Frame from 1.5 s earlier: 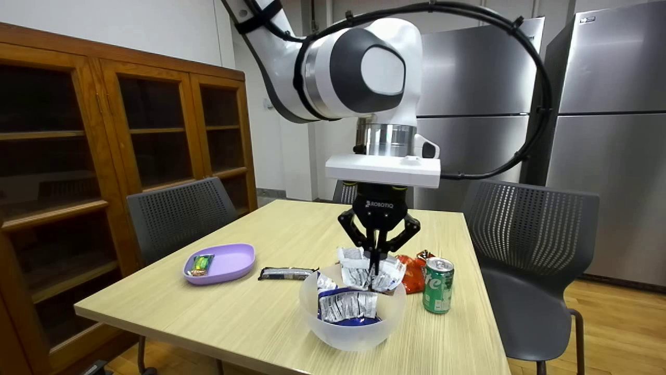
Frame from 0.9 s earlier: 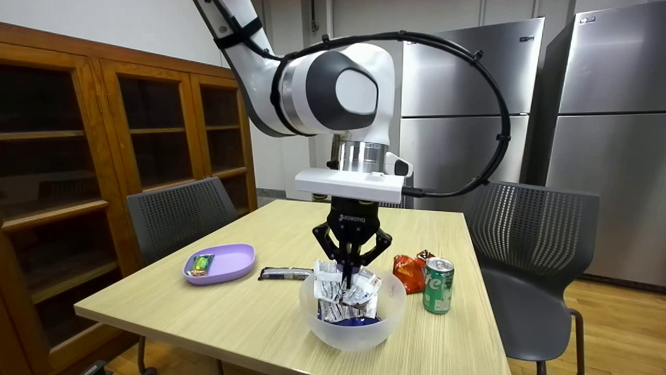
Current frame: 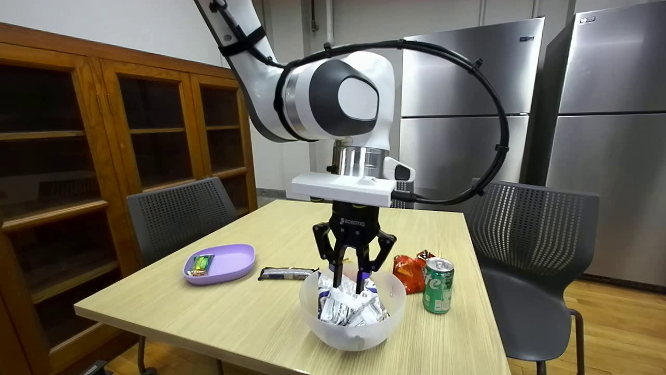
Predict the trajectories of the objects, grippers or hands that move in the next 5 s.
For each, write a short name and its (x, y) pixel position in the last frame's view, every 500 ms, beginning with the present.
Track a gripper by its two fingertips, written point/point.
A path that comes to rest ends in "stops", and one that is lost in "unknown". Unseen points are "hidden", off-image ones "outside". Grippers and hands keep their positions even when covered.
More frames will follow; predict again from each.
gripper: (360, 292)/(339, 287) (381, 282)/(335, 272) (393, 261)/(350, 251) (401, 247)/(364, 238) (415, 246)/(381, 239) (418, 247)/(384, 240) (417, 250)/(384, 243) (420, 253)/(388, 245) (425, 260)/(393, 251) (426, 262)/(398, 255) (420, 264)/(410, 261)

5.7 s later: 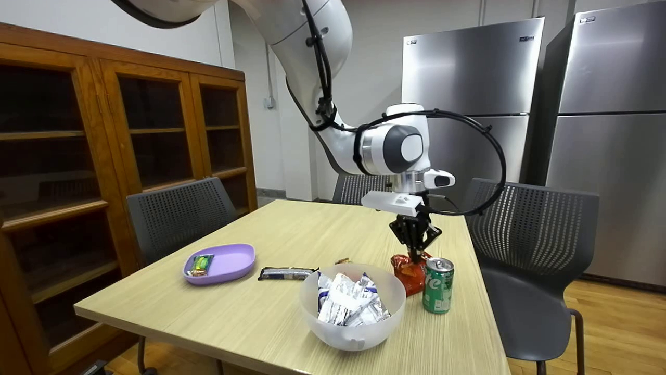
red chip bag: (414, 272) (410, 255) (404, 240) (393, 237) (382, 233) (367, 256) (360, 275) (362, 283) stops
gripper: (418, 263)/(417, 263) (414, 248)/(414, 248) (410, 227)/(409, 227) (409, 206)/(409, 206) (387, 218)/(387, 218) (366, 244)/(366, 244) (366, 257)/(365, 257) (387, 259)/(357, 260) (404, 236)/(357, 238) (393, 223)/(349, 225) (381, 220)/(342, 224)

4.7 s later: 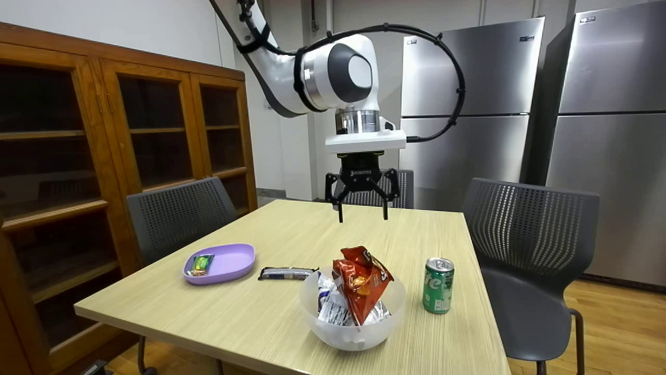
gripper: (385, 219)/(344, 223) (381, 220)/(343, 224) (379, 222)/(340, 225) (374, 224)/(336, 223) (372, 225)/(335, 222) (341, 227)/(306, 224) (345, 228)/(310, 225) (344, 232)/(309, 228) (326, 243)/(297, 238) (313, 260)/(291, 252) (303, 270)/(287, 259)

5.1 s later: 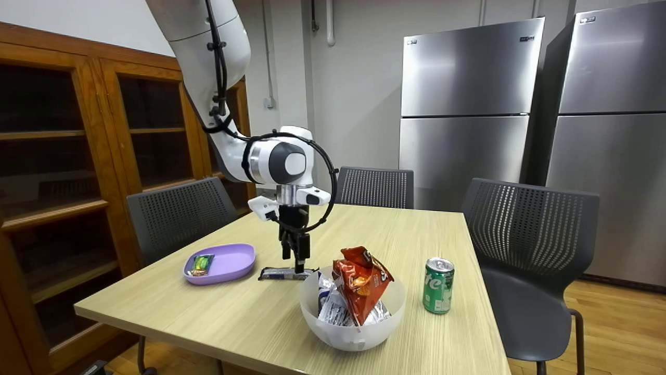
black and silver snack bar: (288, 274) (288, 274) (289, 274) (291, 273) (296, 259) (285, 239) (262, 234) (248, 238) (234, 241) (223, 245) (220, 248)
gripper: (301, 272)/(287, 260) (298, 278)/(286, 265) (297, 279)/(290, 271) (299, 276)/(295, 273) (307, 261)/(302, 259) (295, 237)/(290, 236) (268, 233)/(260, 233) (251, 237)/(243, 238) (236, 241)/(228, 243) (225, 242)/(217, 244) (217, 244)/(208, 246)

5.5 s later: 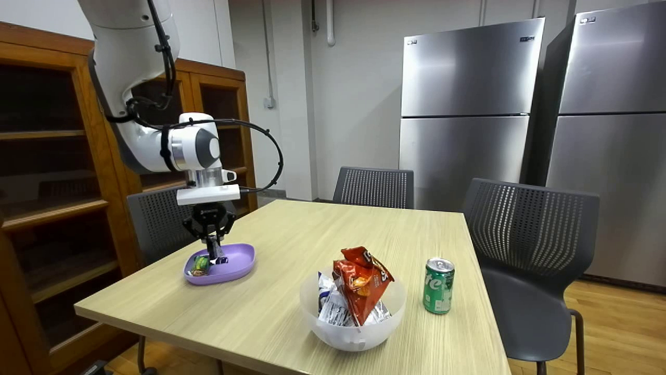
gripper: (219, 249)/(211, 250) (220, 257)/(212, 258) (222, 256)/(213, 258) (234, 242)/(208, 247) (252, 224)/(220, 231) (284, 218)/(253, 225) (296, 218)/(265, 225) (295, 218)/(264, 225) (296, 218)/(265, 225) (320, 211)/(291, 222) (349, 226)/(321, 238)

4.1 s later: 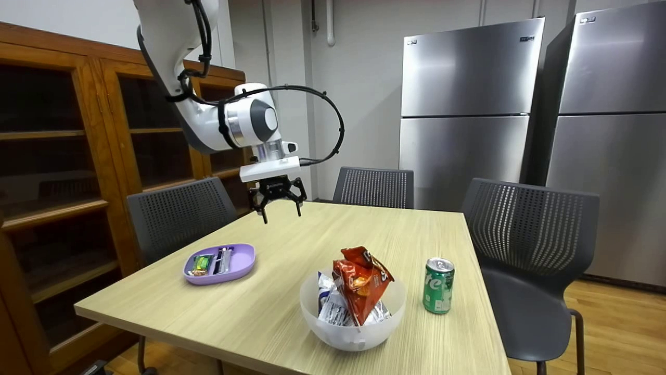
orange granola bar: hidden hidden hidden hidden hidden hidden hidden hidden (353, 236) (339, 228) (309, 224)
gripper: (298, 215)/(268, 223) (329, 213)/(301, 225) (354, 230)/(326, 243) (358, 246)/(331, 255) (368, 252)/(343, 262) (368, 264)/(343, 274) (365, 268)/(350, 274) (363, 263)/(352, 268) (360, 242)/(349, 247) (343, 226)/(332, 230) (318, 221)/(306, 224)

